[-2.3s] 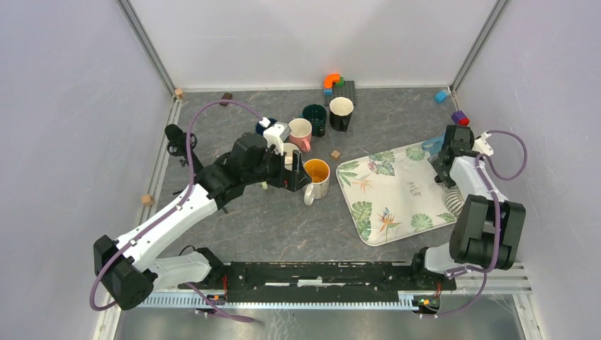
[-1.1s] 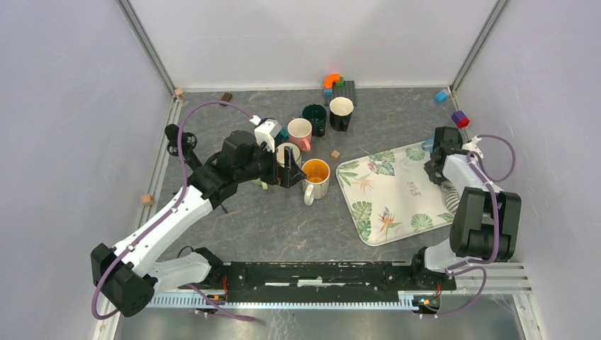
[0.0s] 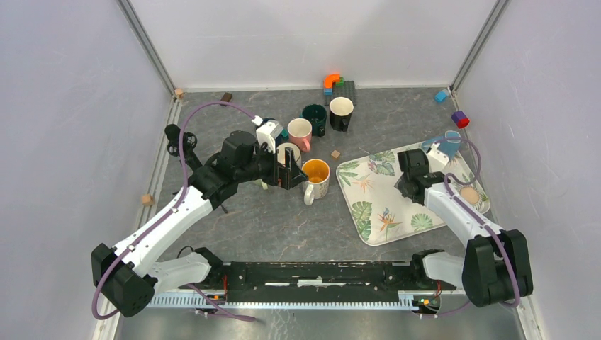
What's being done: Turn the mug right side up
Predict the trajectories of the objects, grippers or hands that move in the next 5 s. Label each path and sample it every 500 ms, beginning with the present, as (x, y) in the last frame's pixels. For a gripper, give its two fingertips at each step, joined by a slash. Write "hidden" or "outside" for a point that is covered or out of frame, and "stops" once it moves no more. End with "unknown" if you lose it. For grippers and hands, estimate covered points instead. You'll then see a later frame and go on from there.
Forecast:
mauve mug: hidden hidden hidden (388, 148) (358, 124) (336, 108) (320, 101) (319, 101) (318, 101) (314, 107) (302, 125)
robot's left gripper: (287, 170)/(307, 177) (287, 170)/(307, 177) (287, 170)/(307, 176) (294, 170)/(313, 172) (303, 163)/(319, 160) (313, 146)/(324, 138) (319, 134)/(324, 127) (321, 127)/(323, 123) (321, 124)/(322, 122) (318, 129)/(319, 128) (305, 138)/(307, 137)
robot's right gripper: (405, 186)/(416, 194) (409, 180)/(415, 184) (406, 179)/(409, 180) (386, 160)/(389, 161) (358, 134)/(360, 134) (337, 120)/(338, 121) (326, 119)/(327, 120) (321, 120)/(322, 121) (322, 119)/(322, 120) (319, 124)/(322, 126) (318, 132)/(329, 134)

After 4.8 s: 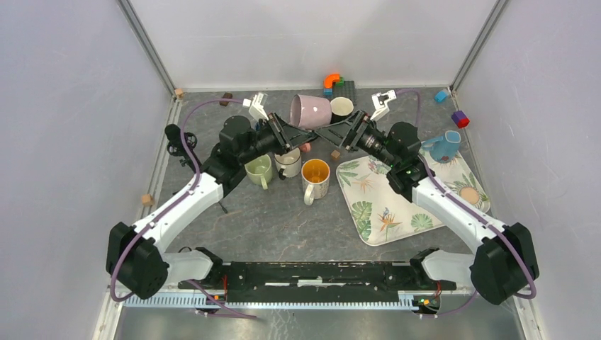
mauve mug: (311, 112) (290, 141) (274, 168) (279, 183) (284, 197) stops
robot's left gripper: (312, 135)/(314, 134) (286, 150)/(289, 149) (271, 195)/(274, 195) (274, 218)/(278, 218) (278, 219)/(282, 219) (280, 217)/(283, 217) (279, 217)/(285, 217) (278, 208)/(293, 210) (281, 171)/(308, 179) (286, 158)/(309, 165) (284, 160)/(307, 168)
robot's right gripper: (317, 129)/(326, 132) (323, 136)/(339, 137) (332, 135)/(352, 135) (336, 138)/(358, 138) (338, 142)/(361, 142) (340, 145)/(363, 145) (342, 146)/(365, 147) (349, 153)/(375, 155) (377, 139)/(404, 148) (413, 127)/(432, 146) (428, 133)/(440, 153)

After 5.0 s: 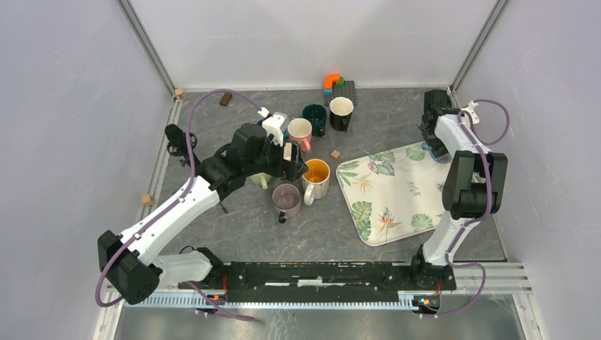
light blue flower mug: (442, 146) hidden hidden hidden (431, 155) (415, 169) (404, 182) (398, 183) (394, 181) (384, 151) (360, 125)
robot's left gripper: (284, 159)/(307, 168) (283, 159)/(306, 167) (284, 160)/(306, 168) (284, 160)/(307, 169) (286, 162)/(308, 171) (287, 164)/(309, 172) (288, 165)/(310, 173) (289, 166)/(311, 174) (291, 167)/(312, 173) (301, 160)/(320, 161) (312, 151)/(327, 147)
robot's right gripper: (429, 134)/(441, 154) (430, 143)/(441, 161) (432, 161)/(441, 172) (439, 160)/(443, 163) (429, 163)/(433, 164) (400, 184)/(404, 185) (390, 188)/(406, 190) (394, 186)/(404, 186) (396, 188)/(399, 188) (387, 159)/(390, 159) (360, 136)/(362, 137)

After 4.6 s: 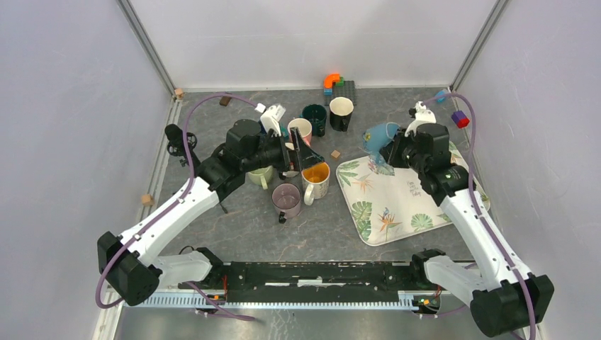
light blue flower mug: (381, 139) (351, 119) (332, 114) (325, 114) (319, 117) (290, 132) (241, 158) (239, 188) (247, 197) stops
robot's left gripper: (305, 158)/(323, 158) (314, 150)/(327, 144) (325, 145)/(331, 138) (329, 141)/(331, 137) (325, 142)/(327, 140) (291, 151)/(294, 149) (242, 180)/(246, 179) (240, 208)/(244, 207) (249, 215)/(252, 214) (253, 215)/(257, 214) (250, 218)/(262, 214)
robot's right gripper: (382, 150)/(385, 150) (353, 133)/(354, 133) (335, 129)/(336, 129) (326, 132)/(326, 132) (323, 133)/(324, 134) (321, 141)/(331, 141) (330, 145)/(349, 141) (332, 146)/(351, 141) stops

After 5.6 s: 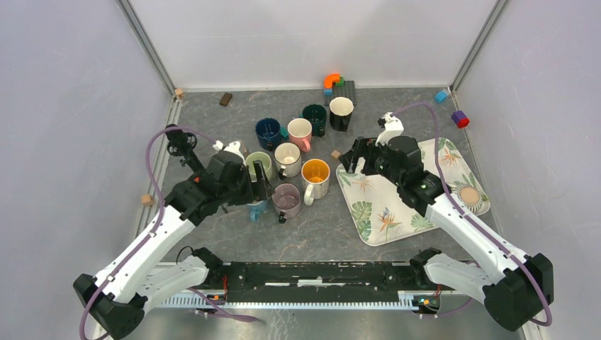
striped round mug: (467, 197) (467, 197) (467, 197) (464, 197) (454, 188) (433, 172) (419, 159) hidden hidden hidden hidden
robot's left gripper: (249, 195)/(273, 190) (274, 170)/(297, 170) (289, 168)/(310, 171) (289, 179)/(310, 182) stops
robot's right gripper: (341, 156)/(363, 155) (381, 160)/(409, 167) (436, 174)/(460, 193) (464, 190)/(481, 214) (444, 171)/(463, 190) (419, 170)/(444, 180) (408, 151)/(426, 170) (395, 142)/(405, 162) (402, 161)/(407, 175) (415, 170)/(424, 185) (414, 158)/(424, 173)

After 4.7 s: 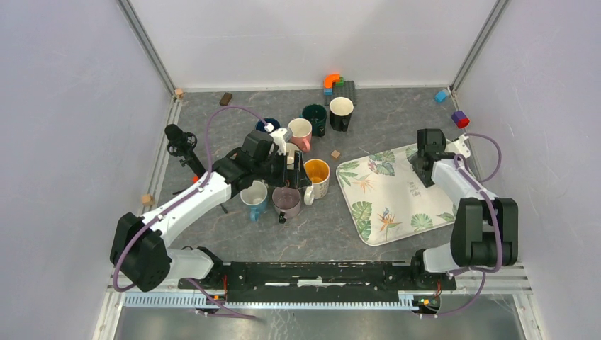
striped round mug: hidden hidden (429, 160) (419, 164) (408, 169) (402, 169) (399, 167) (397, 165) (383, 149) (360, 134) (336, 119)
robot's left gripper: (289, 180)/(310, 183) (289, 180)/(310, 183) (289, 180)/(310, 183) (289, 180)/(310, 183) (289, 180)/(310, 183) (288, 180)/(309, 183) (288, 180)/(309, 183) (289, 179)/(309, 182) (291, 174)/(312, 175) (301, 156)/(318, 152) (312, 143)/(321, 136)
robot's right gripper: (417, 164)/(427, 179) (413, 158)/(423, 173) (415, 155)/(421, 168) (422, 176)/(424, 179) (400, 186)/(403, 187) (398, 185)/(408, 189) (398, 184)/(404, 186) (397, 181)/(402, 183) (385, 164)/(390, 165) (352, 137)/(355, 138) (330, 127)/(331, 128)

